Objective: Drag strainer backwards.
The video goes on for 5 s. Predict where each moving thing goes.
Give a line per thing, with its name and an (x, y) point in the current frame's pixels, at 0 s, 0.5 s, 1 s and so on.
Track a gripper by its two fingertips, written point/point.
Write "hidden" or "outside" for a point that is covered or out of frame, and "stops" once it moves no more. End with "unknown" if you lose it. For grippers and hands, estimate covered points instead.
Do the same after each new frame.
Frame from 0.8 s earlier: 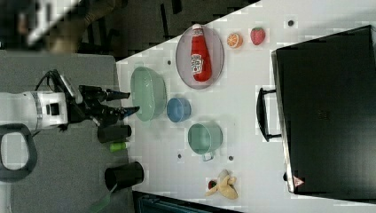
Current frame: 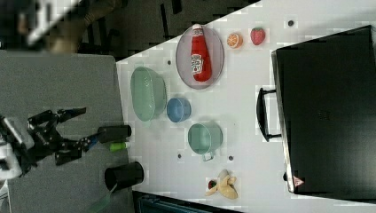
green oval strainer: (149, 94) (149, 94) (149, 94) (149, 94) (149, 95) (150, 98) (151, 105) (152, 111) (154, 119) (155, 129) (156, 138)
black robot gripper: (86, 109)/(100, 136) (107, 109)/(117, 132) (127, 108)/(134, 129) (142, 102)/(146, 121) (153, 93)/(153, 113) (154, 98)/(154, 119) (155, 106)/(155, 126) (157, 114)/(156, 134) (159, 123)/(157, 143) (160, 133)/(159, 152) (162, 142)/(160, 162)

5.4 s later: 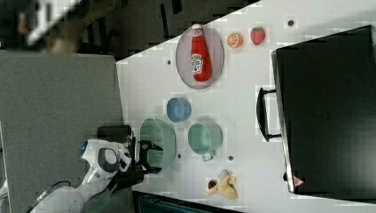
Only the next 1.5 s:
black robot gripper: (163, 149)/(162, 169) (162, 154)/(161, 174) (146, 141)/(145, 161) (130, 128)/(129, 148)

